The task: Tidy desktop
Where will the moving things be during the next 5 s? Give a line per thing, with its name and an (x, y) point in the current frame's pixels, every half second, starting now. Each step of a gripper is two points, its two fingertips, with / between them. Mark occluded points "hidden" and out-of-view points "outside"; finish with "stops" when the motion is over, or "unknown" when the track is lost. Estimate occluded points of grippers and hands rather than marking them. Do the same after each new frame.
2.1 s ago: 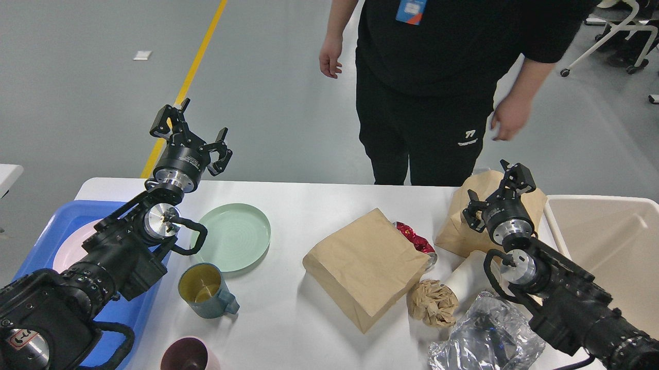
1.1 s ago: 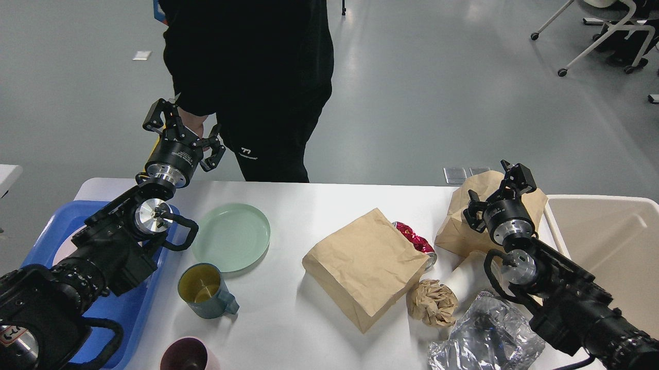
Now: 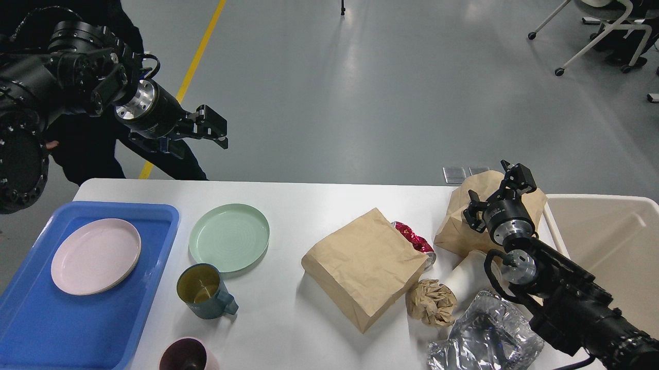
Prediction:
dark teal mug: (206, 291) (206, 291) (206, 291) (206, 291) (207, 291) (208, 292) (208, 291) (204, 300) (186, 243) (66, 246) (26, 288)
robot's left gripper: (226, 140)/(187, 149) (207, 171)/(164, 176) (179, 232)/(133, 230) (195, 269)/(151, 268) (202, 295)/(160, 297) (195, 296)/(165, 298) (188, 290)/(172, 291) (181, 295)/(181, 295) (157, 239)/(157, 239) (31, 249)/(31, 249) outside

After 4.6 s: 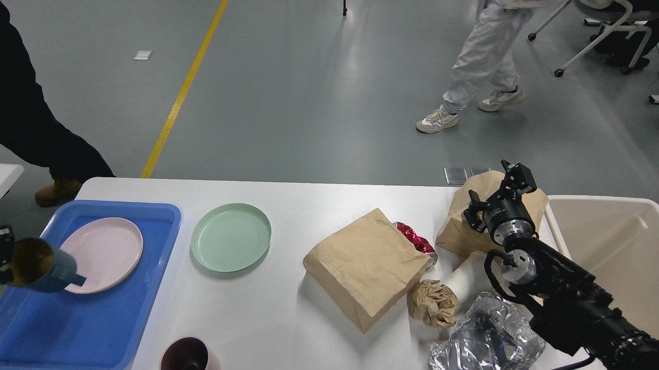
dark teal mug: (43, 265) (20, 297) (10, 318) (15, 328) (14, 337) stops
robot's left gripper: (0, 279)/(0, 279) outside outside outside (11, 315)/outside (2, 277)/outside (84, 181)/(30, 190) (238, 193)/(192, 188) (236, 293)/(191, 289) (206, 323)/(159, 320) (186, 342)/(138, 339)

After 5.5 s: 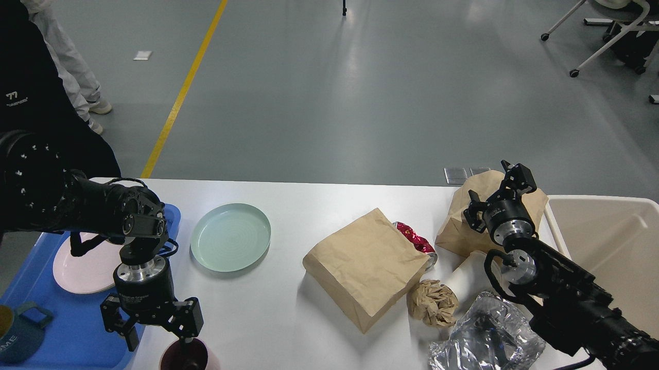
pink mug: (189, 362) (189, 362) (191, 342) (192, 315) (182, 293) (111, 297) (92, 313) (83, 323) (78, 328) stops
robot's left gripper: (183, 349)/(138, 345) (176, 362)/(148, 360) (172, 352)/(158, 351) (171, 351)/(171, 351) (157, 286)/(157, 286) (73, 304)/(73, 304) (53, 320)/(52, 320) (63, 324)/(42, 330) (72, 282)/(20, 297) (123, 179)/(74, 185) (208, 235)/(166, 239)

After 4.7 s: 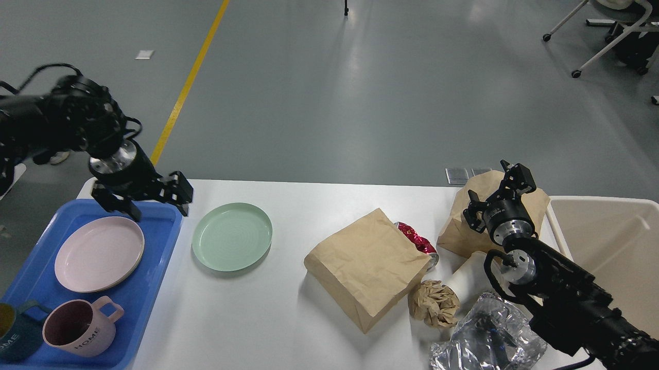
robot's left gripper: (172, 202)/(127, 206) (205, 248)/(164, 252) (203, 258)/(164, 267) (170, 264)/(130, 279) (162, 257)/(127, 280) (164, 256)/(128, 280) (159, 270)/(121, 296) (177, 255)/(141, 279) (202, 236)/(165, 256) (210, 232)/(175, 253) (219, 234)/(186, 256)

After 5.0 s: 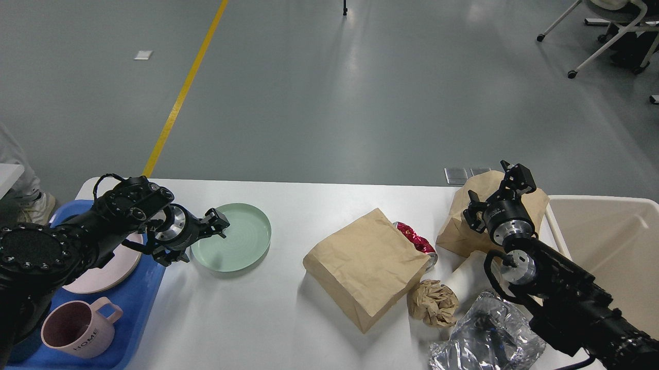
light green plate: (231, 237) (231, 237) (231, 237) (231, 237) (231, 237) (230, 238) (232, 243) (239, 257) (204, 234) (141, 216) (97, 234)
robot's left gripper: (219, 234)/(186, 256) (217, 240)/(185, 261) (210, 245)/(181, 265) (206, 248)/(184, 266) (205, 252)/(189, 265) (204, 259)/(194, 266) (200, 268)/(198, 270) (204, 279)/(204, 279) (173, 252)/(173, 252) (88, 234)/(88, 234) (23, 264)/(23, 265)

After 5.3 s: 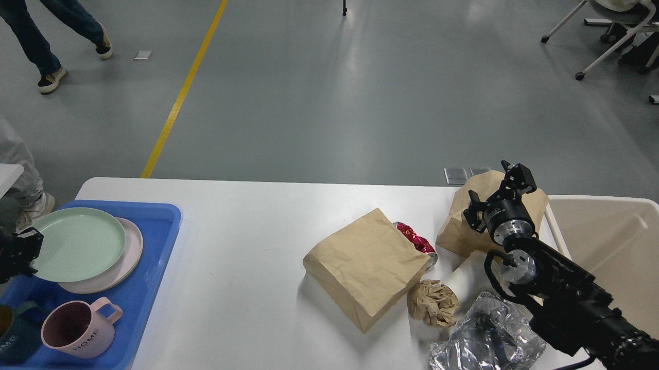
light green plate: (76, 245) (87, 251) (93, 255) stops
robot's left gripper: (27, 270)/(26, 270) (41, 254)/(18, 274) (47, 236)/(18, 272) (91, 213)/(91, 251) (72, 179)/(103, 208) (86, 129)/(125, 155) (97, 130)/(140, 151) (124, 140)/(164, 161) (133, 155)/(172, 175) stops
robot's right gripper: (505, 162)/(475, 189) (505, 162)/(475, 189) (505, 162)/(475, 189) (505, 162)/(475, 189) (505, 162)/(475, 189) (505, 162)/(475, 189) (505, 162)/(475, 189) (505, 162)/(475, 189) (505, 162)/(475, 189) (505, 162)/(475, 189) (519, 151)/(488, 178)

